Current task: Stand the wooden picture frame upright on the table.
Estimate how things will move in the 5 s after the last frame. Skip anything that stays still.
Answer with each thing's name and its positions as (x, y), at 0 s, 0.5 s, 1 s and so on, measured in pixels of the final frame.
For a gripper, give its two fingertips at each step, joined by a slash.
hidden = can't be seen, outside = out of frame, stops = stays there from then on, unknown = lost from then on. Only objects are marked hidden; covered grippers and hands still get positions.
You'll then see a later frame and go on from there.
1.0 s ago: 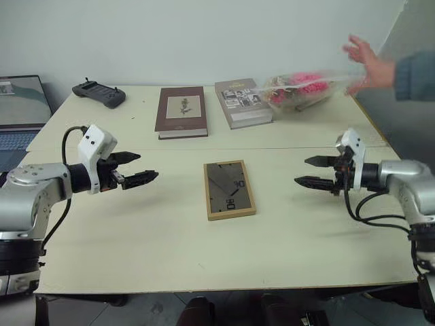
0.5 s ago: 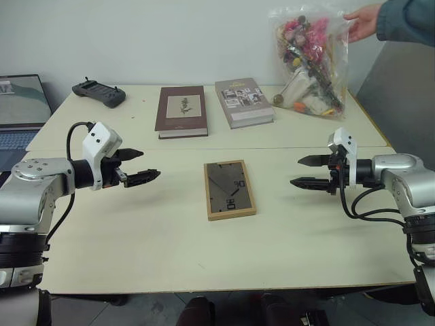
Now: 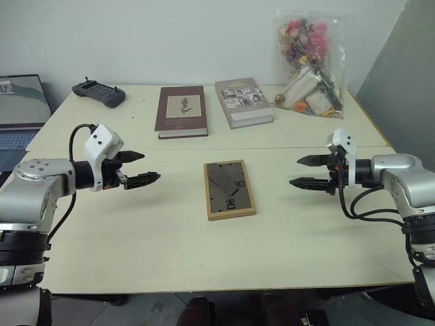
wooden picture frame: (229, 190) (229, 190) (225, 189) (223, 190) (219, 193) (213, 198) (213, 201) (211, 204) (213, 196) (215, 202) (217, 206)
plastic bag of dried flowers: (310, 67) (310, 67) (308, 66) (305, 66) (306, 67) (309, 68) (303, 66) stops
left gripper: (145, 156)/(161, 175) (167, 163)/(177, 175) (201, 169)/(203, 172) (199, 189)/(200, 191) (205, 191)/(205, 194) (217, 198)/(213, 202) (220, 205)/(215, 209) (217, 211)/(213, 214) (218, 202)/(214, 206) (219, 203)/(215, 207) (211, 215)/(207, 223)
right gripper: (296, 162)/(289, 181) (275, 177)/(269, 191) (252, 194)/(251, 197) (252, 187)/(251, 188) (244, 184)/(243, 186) (234, 185)/(233, 187) (238, 187)/(237, 190) (239, 186)/(239, 188) (242, 183)/(241, 185) stops

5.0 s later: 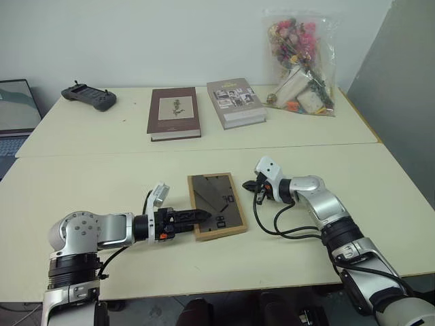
wooden picture frame: (217, 206) (223, 206) (225, 184) (221, 160) (221, 156) (221, 160) (224, 175) (232, 182) (235, 176) (232, 128) (230, 144)
left gripper: (211, 215)/(207, 223) (220, 218)/(215, 222) (218, 198)/(214, 202) (213, 179)/(209, 182) (212, 176)/(208, 179) (209, 178)/(206, 181) (209, 188)/(206, 192) (215, 193)/(210, 197) (210, 183)/(210, 189) (175, 151)/(201, 162) (183, 165)/(208, 180)
right gripper: (243, 184)/(242, 185) (243, 185)/(243, 186) (251, 170)/(249, 175) (241, 134)/(234, 154) (226, 135)/(214, 165) (252, 139)/(244, 166) (265, 161)/(268, 133) (244, 160)/(241, 141) (245, 160)/(242, 153) (243, 147)/(237, 158) (239, 165)/(232, 177)

